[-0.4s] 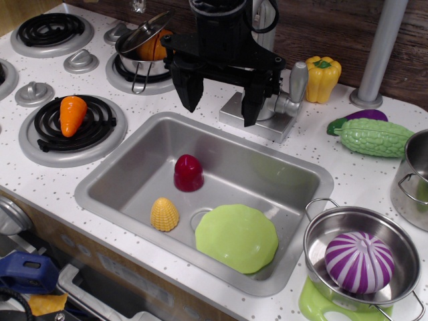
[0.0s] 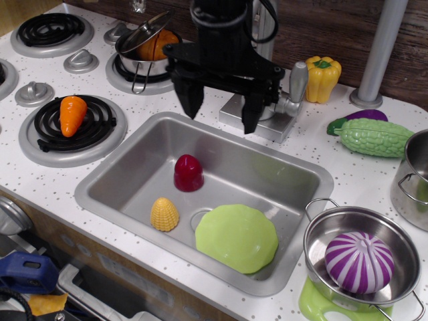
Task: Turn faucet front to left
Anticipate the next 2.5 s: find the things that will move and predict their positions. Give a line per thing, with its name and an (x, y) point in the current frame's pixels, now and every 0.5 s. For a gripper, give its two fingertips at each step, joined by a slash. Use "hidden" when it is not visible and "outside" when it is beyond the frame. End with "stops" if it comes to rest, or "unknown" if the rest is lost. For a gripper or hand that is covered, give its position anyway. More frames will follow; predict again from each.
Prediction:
gray faucet spout: (250, 32) (250, 32) (249, 31) (241, 24) (238, 18) (238, 15)
black robot gripper: (193, 119)/(248, 134) (199, 95)/(249, 109) (206, 77)/(244, 89) (190, 61)/(216, 69) (182, 46)/(204, 54) (181, 34)/(200, 43)

